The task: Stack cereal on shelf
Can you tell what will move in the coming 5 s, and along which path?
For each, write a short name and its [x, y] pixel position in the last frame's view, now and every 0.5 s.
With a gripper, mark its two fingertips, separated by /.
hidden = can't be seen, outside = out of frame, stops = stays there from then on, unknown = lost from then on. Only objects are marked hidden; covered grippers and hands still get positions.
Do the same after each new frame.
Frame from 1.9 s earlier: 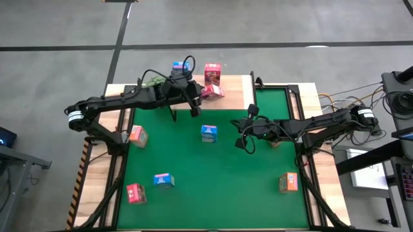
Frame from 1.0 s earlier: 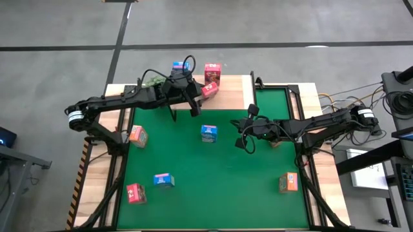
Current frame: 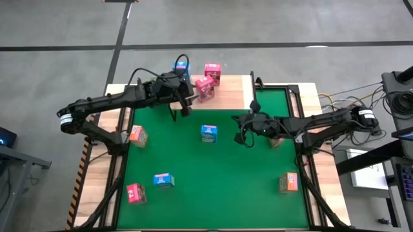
robot's left gripper: [196, 87]/[198, 95] [195, 94]/[196, 98] [196, 94]/[197, 98] [195, 87]/[197, 91] [197, 87]/[199, 91] [198, 87]/[200, 91] [201, 85]/[203, 89] [197, 86]/[199, 89] [204, 95]/[205, 99] stops
robot's right gripper: [230, 116]/[230, 116] [230, 93]/[230, 93] [218, 78]/[218, 78] [216, 79]/[216, 79] [214, 80]/[214, 80] [217, 84]/[217, 84] [220, 88]/[220, 88] [222, 92]/[222, 92] [218, 98]/[218, 98] [216, 95]/[216, 95] [216, 92]/[216, 92]

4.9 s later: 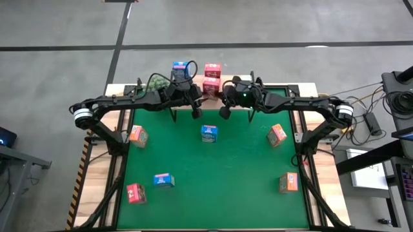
robot's left gripper: [206, 95]/[207, 98] [206, 94]/[207, 98] [206, 93]/[207, 97] [207, 98]/[208, 102] [209, 125]/[209, 130] [197, 145]/[196, 149] [187, 135]/[186, 140] [186, 135]/[186, 140] [188, 136]/[188, 141] [174, 126]/[176, 130] [145, 127]/[149, 130]
robot's right gripper: [215, 93]/[215, 93] [217, 91]/[217, 91] [217, 91]/[217, 91] [218, 96]/[218, 96] [228, 123]/[228, 123] [229, 141]/[229, 141] [221, 133]/[221, 133] [220, 131]/[220, 130] [220, 131]/[220, 131] stops

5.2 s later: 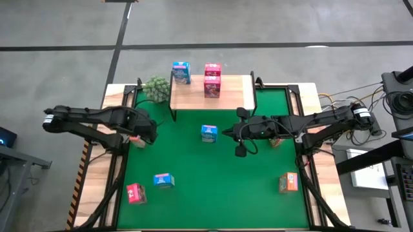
orange cereal box: [138, 136] [138, 136] [138, 136] [139, 137] [150, 134] [187, 126] [211, 112] [226, 100] [231, 98] [233, 97] [227, 116]
robot's left gripper: [140, 128]/[147, 132] [134, 129]/[143, 133] [133, 128]/[142, 133] [137, 129]/[142, 132] [147, 125]/[151, 129] [180, 118]/[182, 124] [206, 105]/[208, 112] [219, 92]/[221, 98] [224, 93]/[227, 99] [226, 93]/[229, 99] [221, 111]/[221, 118]
robot's right gripper: [221, 133]/[221, 133] [221, 133]/[221, 133] [221, 133]/[221, 133] [222, 133]/[222, 133] [224, 134]/[224, 134] [234, 138]/[234, 138] [238, 141]/[238, 141] [239, 145]/[239, 145] [239, 147]/[239, 147] [240, 144]/[240, 144] [243, 134]/[243, 132]

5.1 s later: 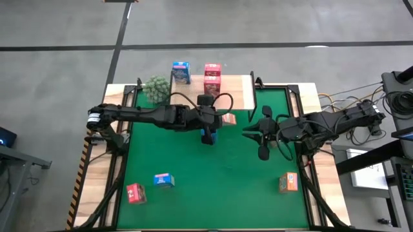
orange cereal box: [225, 120] [230, 122] [232, 122] [232, 118] [232, 104] [232, 90] [233, 85] [233, 81] stops
robot's left gripper: [221, 113]/[221, 120] [225, 116]/[225, 123] [228, 116]/[228, 123] [228, 115]/[228, 123] [219, 106]/[220, 117] [200, 113]/[201, 124] [188, 111]/[189, 123] [184, 109]/[185, 120] [187, 112]/[188, 123] [188, 111]/[189, 121] [181, 109]/[182, 119]
robot's right gripper: [241, 134]/[242, 131] [235, 128]/[238, 115] [231, 128]/[232, 114] [231, 124]/[232, 118] [231, 113]/[232, 107] [235, 90]/[236, 84] [238, 78]/[239, 73] [236, 79]/[237, 73] [240, 74]/[242, 66] [240, 66]/[243, 58] [234, 74]/[237, 63]

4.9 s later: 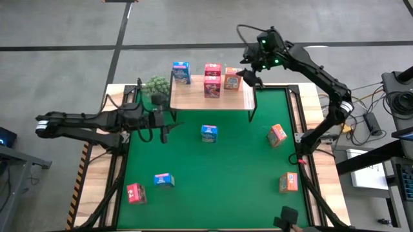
robot's right gripper: [236, 73]/[239, 63] [230, 74]/[233, 63] [231, 76]/[234, 65] [233, 76]/[234, 69] [237, 71]/[238, 64] [236, 72]/[237, 65] [235, 71]/[236, 64] [235, 72]/[237, 63] [232, 70]/[235, 59] [231, 83]/[232, 79] [239, 81]/[239, 81]

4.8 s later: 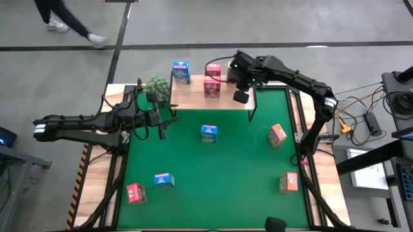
robot's left gripper: [179, 105]/[181, 115] [179, 105]/[181, 115] [179, 105]/[181, 115] [179, 105]/[181, 115] [179, 105]/[181, 115] [179, 105]/[181, 115] [179, 105]/[181, 115] [179, 106]/[182, 115] [190, 111]/[191, 121] [205, 118]/[206, 128] [211, 127]/[210, 135]
robot's right gripper: [237, 85]/[237, 85] [240, 77]/[240, 77] [239, 78]/[239, 78] [229, 78]/[229, 78] [229, 76]/[229, 76] [229, 76]/[229, 76] [230, 87]/[230, 87] [232, 96]/[232, 96] [233, 103]/[233, 103] stops

